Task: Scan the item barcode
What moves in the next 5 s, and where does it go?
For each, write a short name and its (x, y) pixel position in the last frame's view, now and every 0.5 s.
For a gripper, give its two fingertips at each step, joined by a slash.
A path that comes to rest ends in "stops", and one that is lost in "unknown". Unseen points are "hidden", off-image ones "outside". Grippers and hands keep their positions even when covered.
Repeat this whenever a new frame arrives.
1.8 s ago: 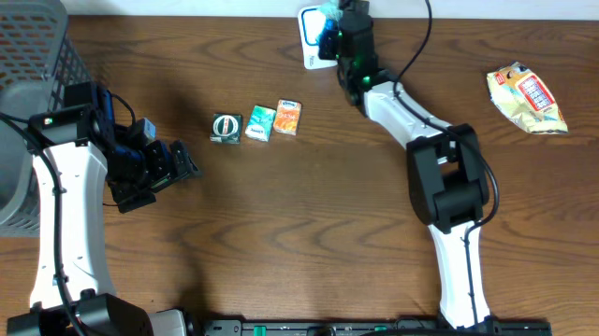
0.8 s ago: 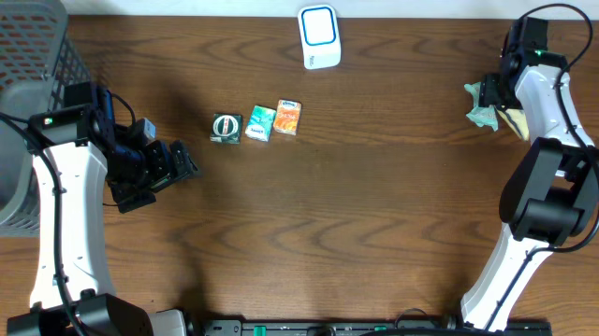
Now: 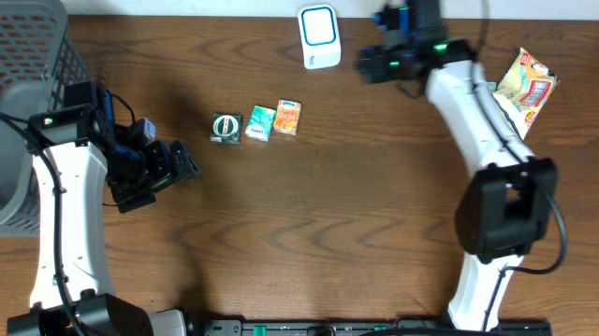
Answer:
orange tissue pack: (287, 117) (287, 117) (287, 117) (286, 118) (299, 126) (329, 114) (345, 96) (337, 99) hidden hidden hidden
robot's right gripper: (350, 64)/(376, 59) (279, 110)/(297, 107) (287, 117)/(309, 117) (283, 117)/(300, 118) (303, 127)/(303, 127) (335, 112)/(335, 112) (351, 94)/(351, 94) (336, 77)/(336, 77) (333, 1)/(333, 1) (326, 21)/(326, 21) (395, 38)/(395, 38)

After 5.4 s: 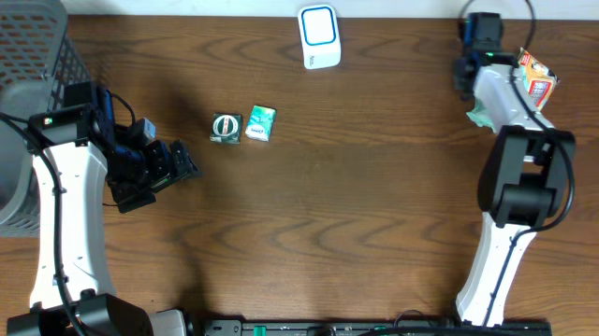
pale teal wrapped packet: (482, 105) (498, 118) (514, 131) stops
yellow snack bag: (525, 93) (540, 100) (555, 106) stops
teal tissue pack: (260, 123) (260, 123) (260, 123) (260, 123) (264, 124) (273, 125) (281, 127) (282, 128) hidden (328, 130) (324, 132)
robot's right gripper: (486, 71)/(486, 71) (511, 95)/(532, 95) (453, 42)/(484, 41) (277, 87)/(296, 80) (268, 125)/(283, 118) (319, 143)/(334, 135) (272, 102)/(288, 96) (298, 131)/(315, 124) (334, 128)/(354, 121) (325, 117)/(339, 115) (330, 129)/(330, 129)

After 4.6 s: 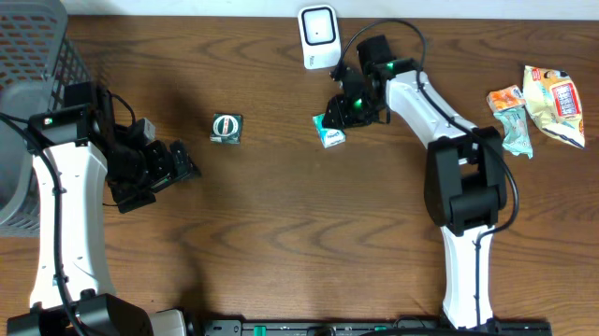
teal tissue pack: (328, 130) (323, 133) (341, 111) (359, 113) (341, 101) (323, 53) hidden hidden hidden hidden (533, 105)
robot's right gripper: (324, 124)/(337, 123) (325, 131)/(325, 131) (344, 111)/(344, 111) (363, 112)/(363, 112) (337, 113)/(337, 113) (324, 57)/(324, 57) (319, 10)/(319, 10) (326, 20)/(326, 20) (367, 25)/(367, 25) (538, 68)/(541, 68) (529, 97)/(561, 93)

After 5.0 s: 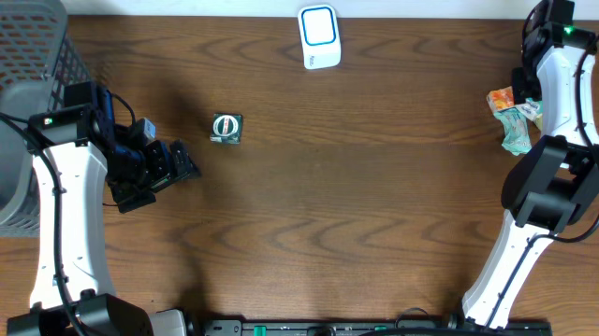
dark green box with round white logo: (226, 128) (226, 128) (226, 128) hidden hidden (257, 124) (258, 124) (262, 127) hidden (288, 133) (294, 131)
robot's right gripper: (529, 97)/(561, 93) (369, 36)/(399, 26) (229, 87)/(266, 69) (203, 122)/(243, 115) (245, 140)/(279, 133) (252, 109)/(292, 104) (238, 114)/(275, 118) (257, 128)/(282, 132) (284, 155)/(310, 152) (270, 134)/(306, 117) (281, 137)/(304, 125)

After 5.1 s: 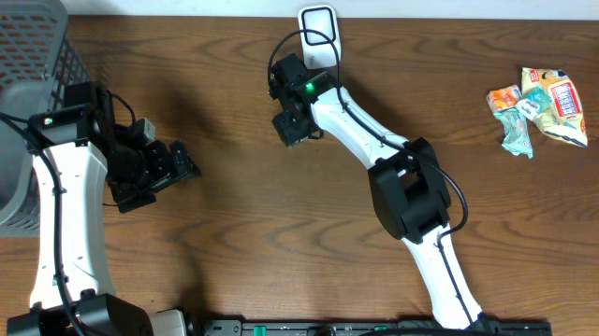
dark green box with round white logo: (295, 131) (317, 153) (324, 160) (318, 162) (309, 165) (304, 165) (305, 166) (309, 156) (315, 140) (329, 112) (329, 118)
robot's right gripper: (284, 137)/(304, 127) (309, 166)/(335, 156) (302, 160)/(332, 145) (307, 167)/(331, 157) (296, 161)/(319, 162) (312, 145)/(341, 149) (282, 163)/(319, 151) (295, 168)/(316, 163) (299, 141)/(316, 150) (326, 91)/(332, 114) (327, 89)/(331, 112)

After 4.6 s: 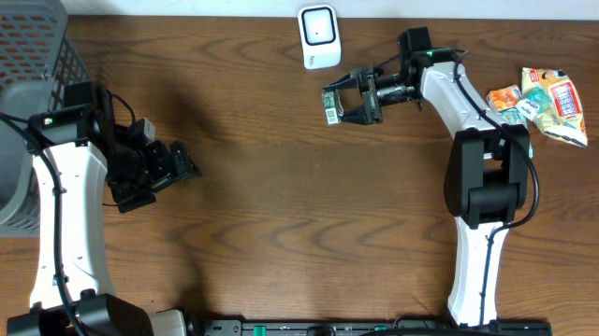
dark green box with round white logo: (332, 105) (329, 121) (325, 136) (321, 133) (316, 120) hidden hidden hidden (507, 93) stops
robot's right gripper: (326, 90)/(331, 114) (327, 89)/(332, 112) (310, 121)/(325, 135) (312, 138)/(333, 138) (305, 69)/(327, 67) outside (310, 6)/(332, 5) (468, 32)/(494, 33) (540, 75)/(591, 86) (505, 81)/(556, 106) (444, 189)/(499, 199)

